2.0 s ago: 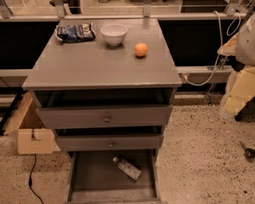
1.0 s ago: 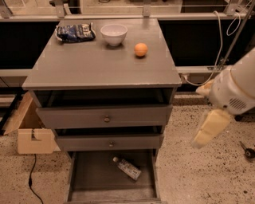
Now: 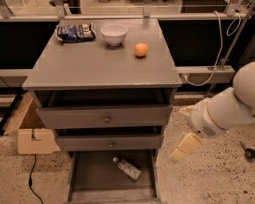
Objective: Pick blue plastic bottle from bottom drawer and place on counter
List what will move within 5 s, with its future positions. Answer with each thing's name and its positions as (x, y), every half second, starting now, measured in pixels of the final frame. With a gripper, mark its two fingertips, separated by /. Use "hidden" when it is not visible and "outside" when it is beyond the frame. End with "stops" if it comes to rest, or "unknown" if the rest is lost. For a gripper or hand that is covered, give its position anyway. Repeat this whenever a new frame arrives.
robot gripper: (172, 160)/(179, 111) (166, 168)/(175, 124) (154, 178)/(162, 140) (143, 179)/(151, 145) (138, 180)/(146, 149) (140, 181)/(149, 152) (140, 183)/(151, 158) (137, 183)/(149, 159) (133, 183)/(146, 161) (131, 182)/(142, 163) (130, 178)/(136, 167)

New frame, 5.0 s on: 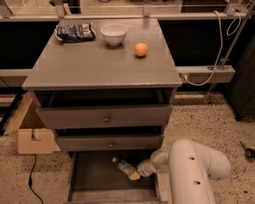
clear plastic bottle with blue label: (127, 168) (126, 167) (126, 171) (129, 174) (132, 172) (143, 164) (148, 155) (151, 151) (158, 138) (151, 123) (145, 108)
robot gripper: (130, 178)/(136, 167) (131, 178)/(137, 165) (133, 180)/(136, 166) (137, 183)/(138, 167) (141, 182)/(141, 165) (152, 175)/(151, 156) (158, 165)/(156, 145) (161, 162)/(159, 141) (171, 150)/(167, 128) (165, 134)/(161, 112) (160, 118)/(155, 96)

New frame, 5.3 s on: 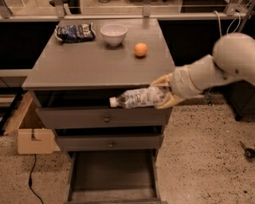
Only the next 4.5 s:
clear plastic bottle with blue label: (140, 98) (131, 90) (123, 82) (118, 71) (110, 57) (103, 55) (99, 58) (99, 59) (99, 60) (101, 62)
robot gripper: (156, 107)/(151, 86) (148, 98)/(141, 77) (140, 89)/(132, 69) (136, 80)/(129, 59) (127, 67)/(123, 47) (119, 65)/(116, 47) (113, 67)/(112, 49) (113, 68)/(112, 51) (114, 69)/(113, 51) (119, 71)/(118, 42)

